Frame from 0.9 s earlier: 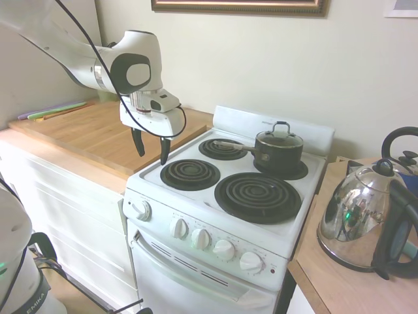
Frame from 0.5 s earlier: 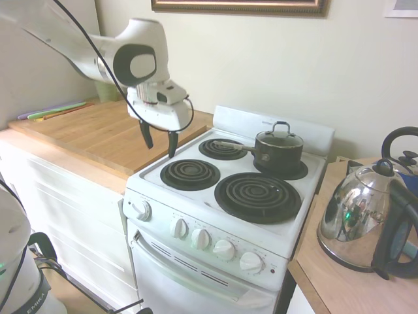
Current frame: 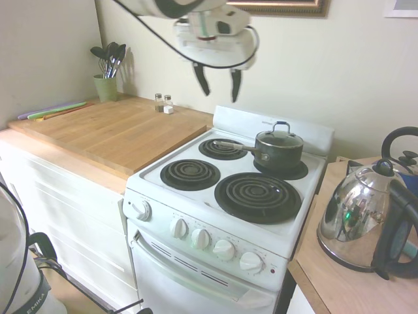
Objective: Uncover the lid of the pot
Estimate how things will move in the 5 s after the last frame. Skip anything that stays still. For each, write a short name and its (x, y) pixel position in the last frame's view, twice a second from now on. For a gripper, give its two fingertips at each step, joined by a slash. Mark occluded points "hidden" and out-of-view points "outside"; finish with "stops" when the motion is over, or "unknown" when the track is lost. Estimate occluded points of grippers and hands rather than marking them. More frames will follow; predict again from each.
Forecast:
glass pot lid with handle: (280, 137) (280, 137) (280, 137) (280, 137) (280, 137) (280, 137) (268, 119) (219, 105) (159, 126) (148, 138) (153, 141)
robot gripper: (207, 95)/(234, 102) (242, 94)/(267, 103) (260, 105)/(280, 115) (269, 115)/(281, 124) (275, 123)/(281, 129) (276, 125)/(280, 128) (266, 107)/(270, 109) (216, 93)/(218, 94) (157, 114)/(160, 116) (145, 126)/(149, 127) (148, 131)/(152, 132)

